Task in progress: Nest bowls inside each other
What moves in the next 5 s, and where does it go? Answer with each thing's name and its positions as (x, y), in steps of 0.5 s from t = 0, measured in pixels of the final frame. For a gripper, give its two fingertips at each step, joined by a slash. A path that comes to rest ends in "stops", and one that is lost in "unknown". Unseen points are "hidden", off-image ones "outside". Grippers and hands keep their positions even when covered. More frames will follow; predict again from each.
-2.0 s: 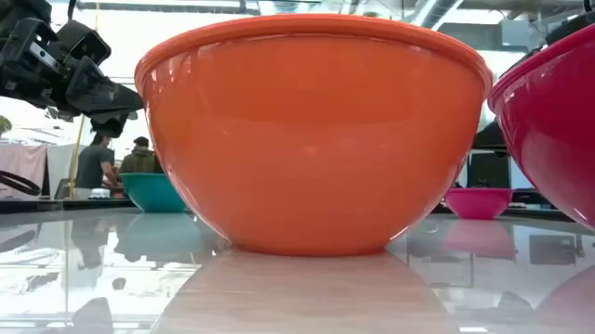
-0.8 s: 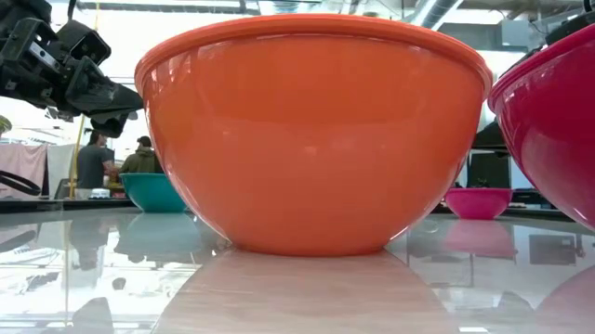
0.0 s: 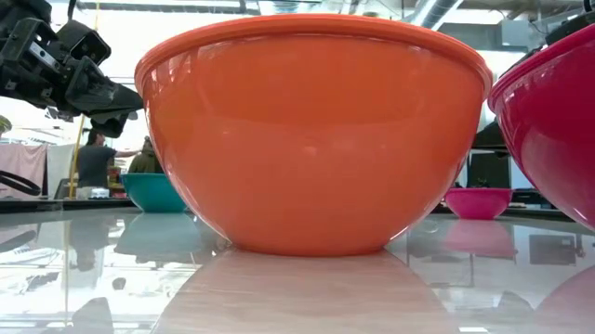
orange bowl: (313, 133) (313, 133) (313, 133) (313, 133) (313, 133) (313, 133) (313, 133) (313, 133) (313, 132) (304, 146) (345, 41)
robot's left gripper: (144, 103)/(144, 103) (145, 102)/(145, 102) (156, 82)/(156, 82) (160, 52)/(160, 52) (178, 51)/(178, 51) (188, 58)/(185, 54) (190, 69)/(178, 60) (190, 74)/(176, 65) stops
robot's right gripper: (466, 159)/(462, 162) (466, 159)/(462, 161) (465, 158)/(462, 161) (446, 90)/(443, 94) (410, 68)/(408, 72) (371, 71)/(368, 79) (347, 97)/(346, 117) (322, 124)/(331, 145) (317, 168)/(326, 179) (320, 153)/(321, 155) (345, 41)/(346, 44)

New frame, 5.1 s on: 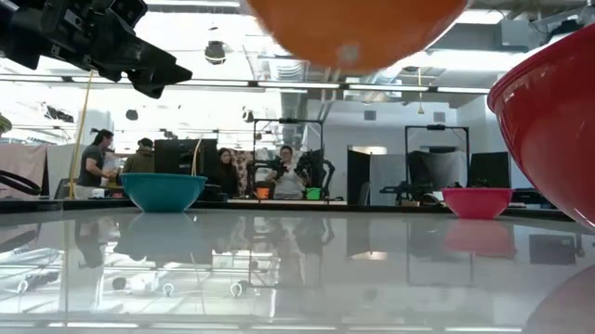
orange bowl: (356, 13) hidden (551, 40) (578, 79) hidden hidden hidden hidden hidden hidden hidden
robot's left gripper: (189, 74)/(174, 63) (189, 74)/(174, 63) (189, 75)/(175, 63) (189, 75)/(175, 62) (189, 75)/(175, 62) (189, 75)/(175, 62) (189, 75)/(175, 62) (189, 75)/(175, 62) (189, 77)/(175, 65) (189, 76)/(175, 65) (188, 88)/(175, 78)
robot's right gripper: (368, 22)/(368, 25) outside outside outside outside outside outside outside (536, 68)/(542, 79) (348, 84)/(352, 95) (272, 102)/(277, 111)

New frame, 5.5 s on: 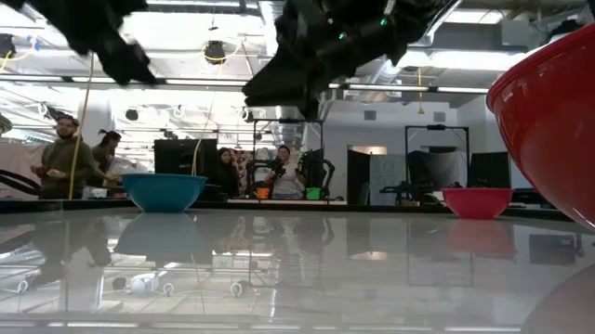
lime green bowl: (3, 126) (3, 126) (3, 126) (4, 127) (5, 128) (20, 90) (64, 105) (123, 131) (170, 139) (224, 120) (284, 92)
robot's left gripper: (154, 80)/(140, 67) (19, 69)/outside outside outside outside outside (118, 113)/(118, 113) (158, 131)/(158, 131) (179, 135)/(179, 135) (208, 132)/(208, 132) (217, 120)/(216, 118)
robot's right gripper: (244, 100)/(247, 110) (237, 50)/(240, 68) (240, 27)/(246, 49) (246, 13)/(253, 39) outside/(259, 28) outside outside/(255, 6) (243, 82)/(256, 102) (248, 102)/(263, 119) (258, 116)/(268, 126) (287, 135)/(288, 136)

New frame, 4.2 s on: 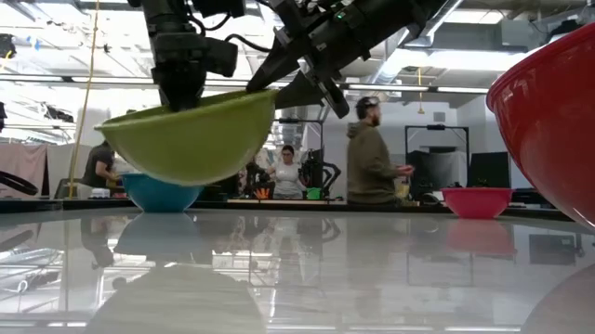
lime green bowl: (188, 136) (248, 109) (308, 81) (435, 26) (539, 13) (571, 46) hidden hidden hidden hidden hidden
robot's left gripper: (194, 135)/(194, 135) (218, 127)/(218, 126) (211, 96)/(209, 92) (202, 91)/(197, 82) (194, 84)/(182, 72) (196, 73)/(183, 61) (194, 73)/(181, 61) (194, 73)/(181, 61) (194, 73)/(181, 61) (192, 73)/(178, 60) (189, 79)/(175, 69)
robot's right gripper: (247, 100)/(262, 118) (272, 133)/(274, 135) (318, 128)/(319, 129) (439, 28)/(440, 30) outside outside outside outside outside outside (390, 69)/(404, 80)

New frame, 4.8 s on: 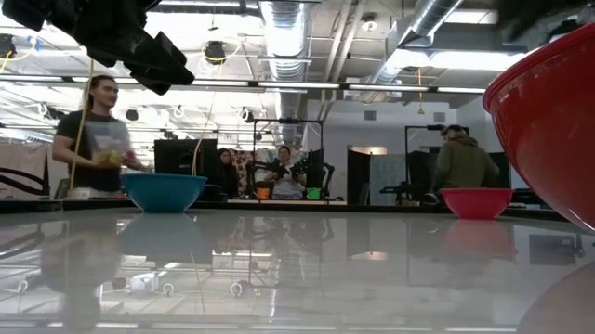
teal bowl: (163, 192) (163, 192) (163, 192) (163, 192) (163, 192) (163, 192) (160, 182) (202, 142) (225, 143) (248, 145) (252, 141)
robot's left gripper: (190, 77)/(176, 66) (181, 101)/(167, 94) (177, 113)/(173, 113) (159, 136)/(148, 133) (158, 170)/(141, 169) (152, 189)/(143, 190) (143, 173)/(143, 173) (159, 140)/(158, 140) (180, 159)/(180, 159) (201, 148)/(201, 148) (204, 139)/(200, 140)
robot's right gripper: (489, 46)/(504, 57) (292, 93)/(304, 104) (271, 118)/(282, 125) (298, 111)/(308, 117) (305, 111)/(315, 117) (306, 110)/(316, 117) (354, 122)/(364, 125) (393, 94)/(404, 100) (311, 105)/(329, 125) (270, 132)/(293, 152) (282, 144)/(284, 146)

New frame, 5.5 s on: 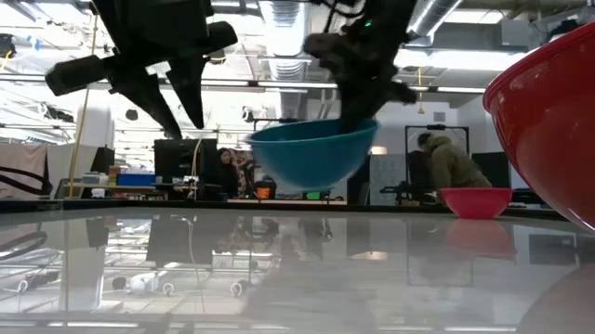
teal bowl: (312, 153) (439, 64) (534, 27) (576, 39) hidden hidden hidden hidden hidden hidden hidden
robot's left gripper: (203, 125)/(186, 134) (184, 104)/(168, 108) (179, 93)/(177, 93) (174, 96)/(174, 96) (173, 95)/(173, 95) (173, 95)/(173, 95) (173, 95)/(173, 95) (172, 96)/(172, 96) (172, 96)/(172, 96) (163, 102)/(163, 102) (163, 95)/(163, 95)
robot's right gripper: (337, 147)/(339, 148) (440, 68)/(441, 70) outside outside outside outside outside outside (452, 106)/(472, 107) (471, 115)/(489, 113) (501, 128)/(523, 130)

